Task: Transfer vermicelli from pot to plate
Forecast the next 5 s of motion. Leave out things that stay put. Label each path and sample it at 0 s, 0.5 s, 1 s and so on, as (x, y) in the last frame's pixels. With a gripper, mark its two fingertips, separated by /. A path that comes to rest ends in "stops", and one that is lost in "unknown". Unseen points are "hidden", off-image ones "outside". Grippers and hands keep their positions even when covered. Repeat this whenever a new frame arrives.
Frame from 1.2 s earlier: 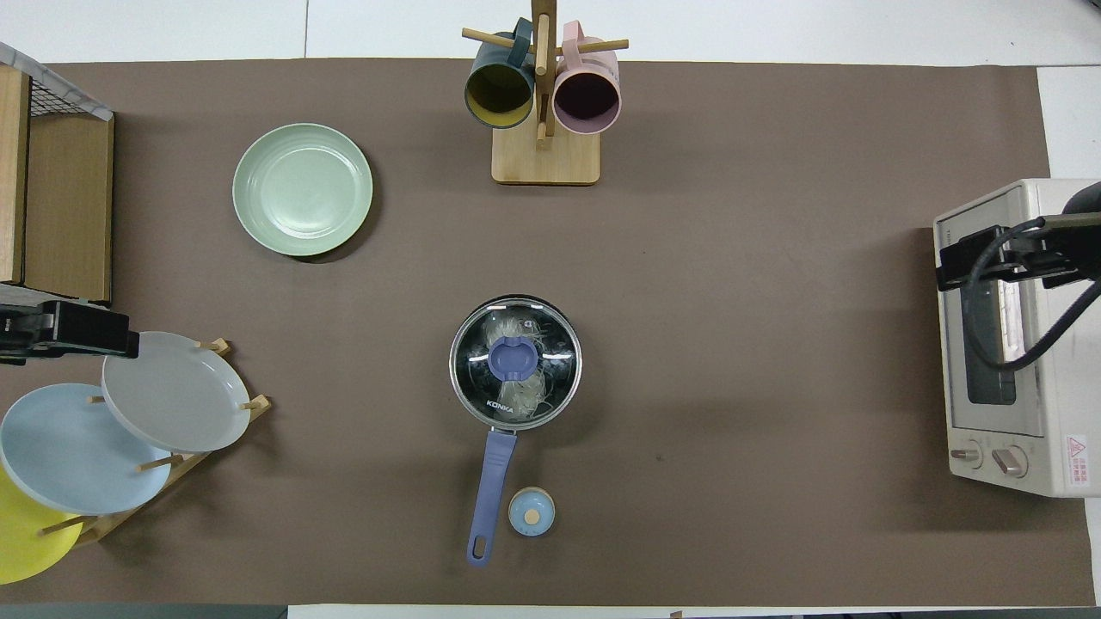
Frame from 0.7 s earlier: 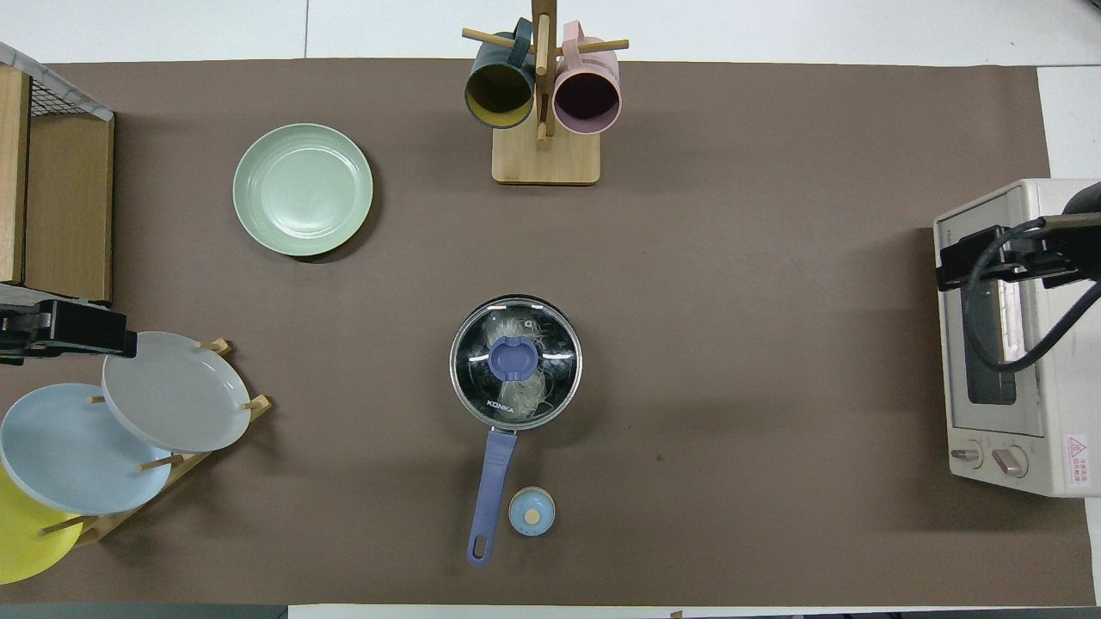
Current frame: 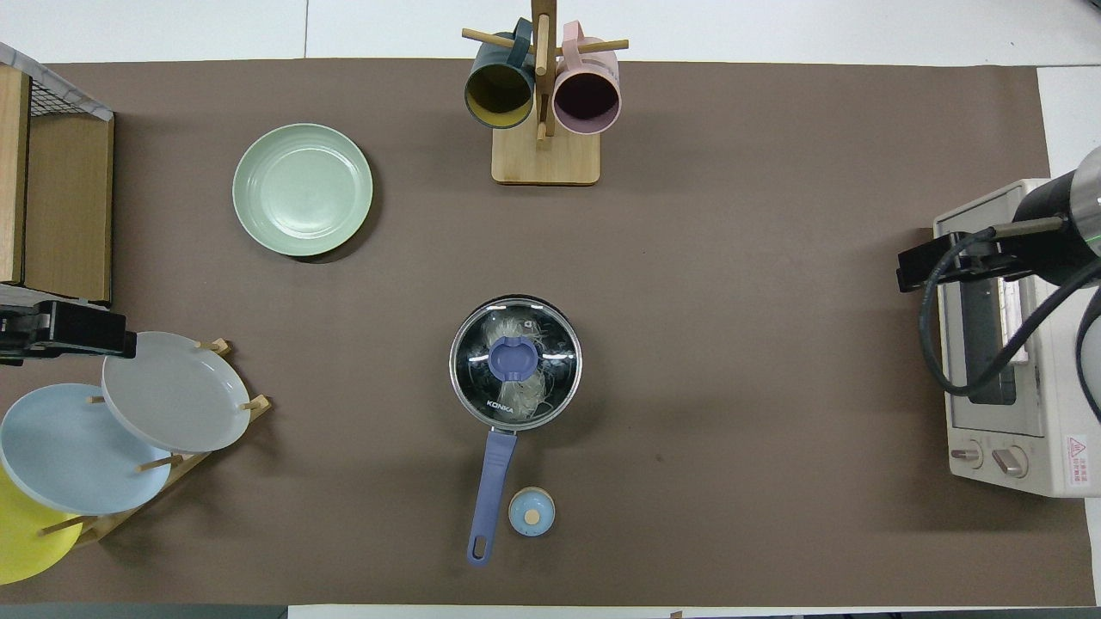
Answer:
glass lid with blue knob: (514, 361) (514, 361) (514, 361) hidden hidden hidden hidden hidden (649, 270) (774, 265) (785, 297)
robot's left gripper: (126, 345)/(23, 354) (125, 345)/(21, 354) (121, 343)/(17, 354) (117, 339)/(13, 354) (94, 336)/outside (92, 327)/outside (92, 326)/outside (92, 325)/outside (182, 310)/(87, 328) (406, 307)/(330, 325) (504, 317)/(439, 337)
robot's right gripper: (1000, 269)/(902, 280) (811, 294)/(715, 299) (634, 302)/(548, 299) (542, 320)/(467, 322) (544, 351)/(476, 356) (549, 358)/(488, 363) (542, 360)/(495, 363) (562, 335)/(513, 338) (694, 255)/(644, 265) (819, 245)/(775, 257) (821, 285)/(780, 296)

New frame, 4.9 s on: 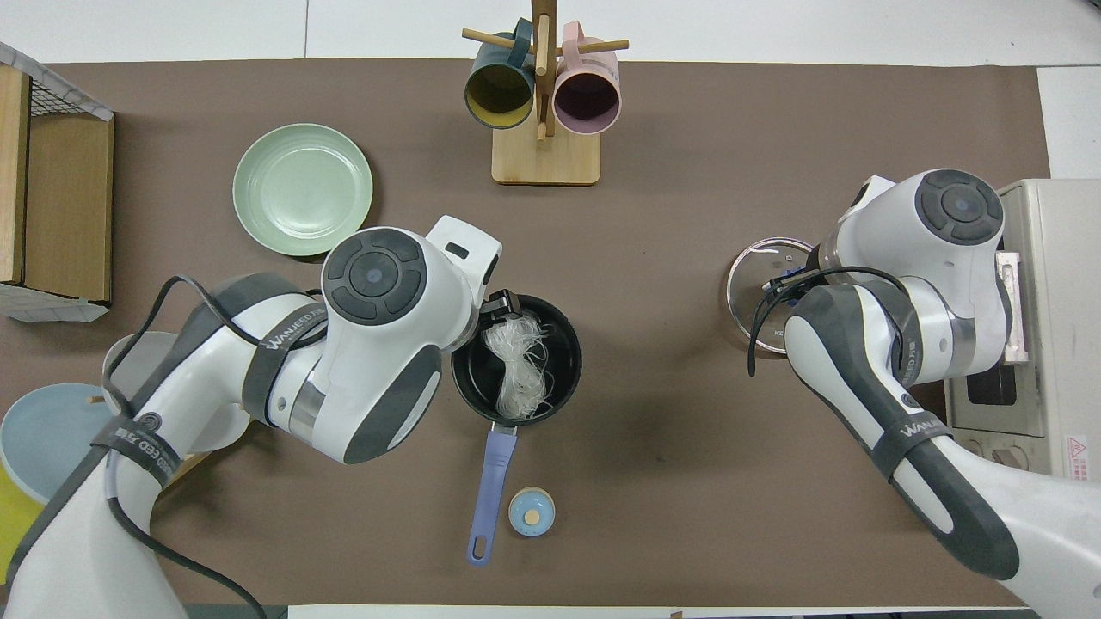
white vermicelli bundle: (518, 361) (518, 361) (518, 361) hidden hidden (416, 307) (285, 226) (281, 211) (292, 209) (299, 206) (305, 203)
robot's left gripper: (499, 314)/(434, 335) (526, 335)/(460, 346) (549, 361)/(485, 361) (555, 371)/(498, 370) (526, 358)/(515, 358) (430, 308)/(419, 308) (265, 225)/(254, 227) (275, 211)/(266, 213) (291, 210)/(282, 211) (296, 203)/(267, 208) (215, 196)/(143, 211)
robot's right gripper: (819, 283)/(779, 295) (836, 275)/(776, 292) (918, 252)/(838, 266) (1031, 274)/(932, 283) (1030, 280)/(932, 289) (1034, 280)/(935, 288) (1047, 280)/(949, 281) stops

